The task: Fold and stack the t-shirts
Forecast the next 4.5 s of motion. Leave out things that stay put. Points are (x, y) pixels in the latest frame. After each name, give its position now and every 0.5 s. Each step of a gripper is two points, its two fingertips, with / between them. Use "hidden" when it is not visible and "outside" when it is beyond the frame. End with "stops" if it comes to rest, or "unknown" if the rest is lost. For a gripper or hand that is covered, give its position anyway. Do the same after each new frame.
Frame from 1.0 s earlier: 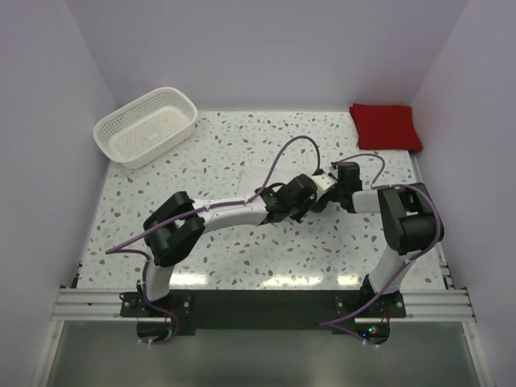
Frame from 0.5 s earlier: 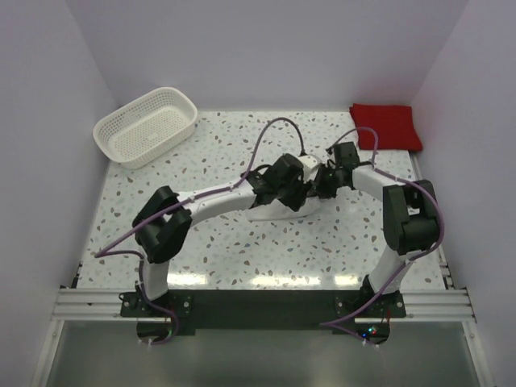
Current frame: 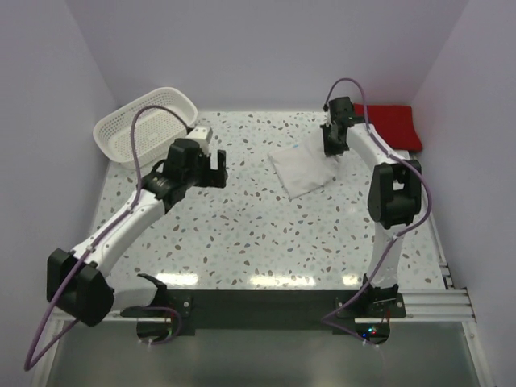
white t-shirt: (305, 167) (333, 142) (355, 129) (372, 125) (382, 123) stops
robot's left gripper: (200, 171)/(227, 175) (171, 199)/(199, 199) (169, 201)/(198, 201) (170, 202)/(198, 202) (170, 203)/(198, 203) (169, 199)/(198, 199) (151, 188)/(182, 183) (137, 195)/(167, 188) (143, 196)/(172, 190) (148, 195)/(177, 190)
robot's right gripper: (330, 154)/(330, 154) (359, 123)/(359, 123) (387, 102)/(387, 102) (406, 104)/(407, 104) (404, 112)/(422, 110) (375, 101)/(404, 99) (379, 120)/(414, 127) (387, 195)/(422, 204) (374, 203)/(406, 210) (371, 204)/(403, 210)

